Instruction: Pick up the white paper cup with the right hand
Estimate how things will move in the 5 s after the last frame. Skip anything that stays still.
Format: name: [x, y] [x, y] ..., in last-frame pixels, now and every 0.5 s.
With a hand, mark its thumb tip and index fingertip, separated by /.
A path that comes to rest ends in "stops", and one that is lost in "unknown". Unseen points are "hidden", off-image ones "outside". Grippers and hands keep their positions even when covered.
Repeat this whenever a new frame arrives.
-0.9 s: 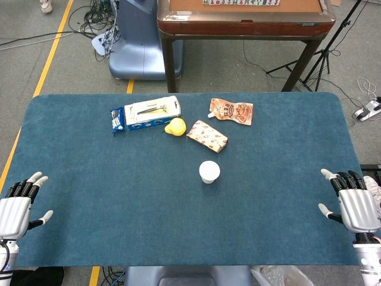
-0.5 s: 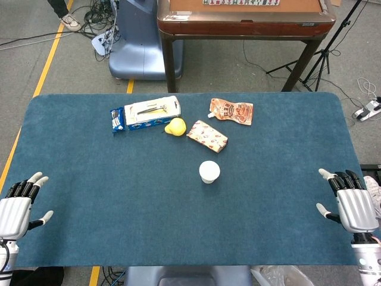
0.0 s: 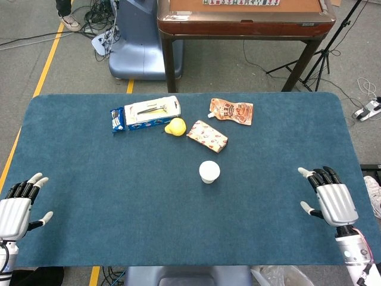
white paper cup: [210, 172] [210, 172] [210, 172] [210, 172] [210, 172] [210, 172] [226, 167] [244, 164] [245, 168] [240, 171] [240, 170]
left robot hand: [51, 213]/[46, 179] [51, 214]/[47, 180] [52, 215]/[48, 181] [51, 217]/[47, 183] [50, 217]/[46, 183] [49, 217]/[45, 184] [50, 217]/[46, 184] [52, 218]/[48, 185] [52, 219]/[49, 186] stops
right robot hand: [302, 203]/[299, 169] [262, 197]/[250, 162] [232, 188]/[216, 156] [217, 186]/[201, 155] [213, 184]/[198, 156] [212, 181]/[200, 161] [228, 174]/[216, 156] [243, 172]/[232, 157] [246, 177]/[230, 155] [244, 180]/[226, 151] [251, 178]/[238, 147]

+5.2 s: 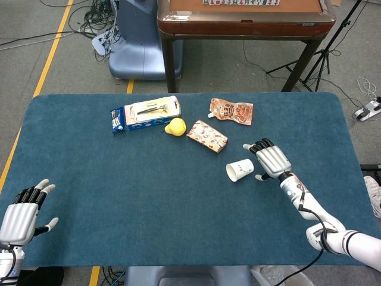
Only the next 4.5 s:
white paper cup: [240, 170] [240, 170] [240, 170] [240, 170] [243, 167] [253, 163] [256, 162] [252, 163] stops
right robot hand: [257, 176]/[244, 146] [251, 179]/[239, 156] [251, 178]/[239, 157] [249, 175]/[240, 157] [252, 171]/[242, 155] [257, 165]/[247, 151] [257, 163]/[245, 149] [252, 163]/[240, 145] [259, 162]/[252, 140] [296, 170]/[287, 147]

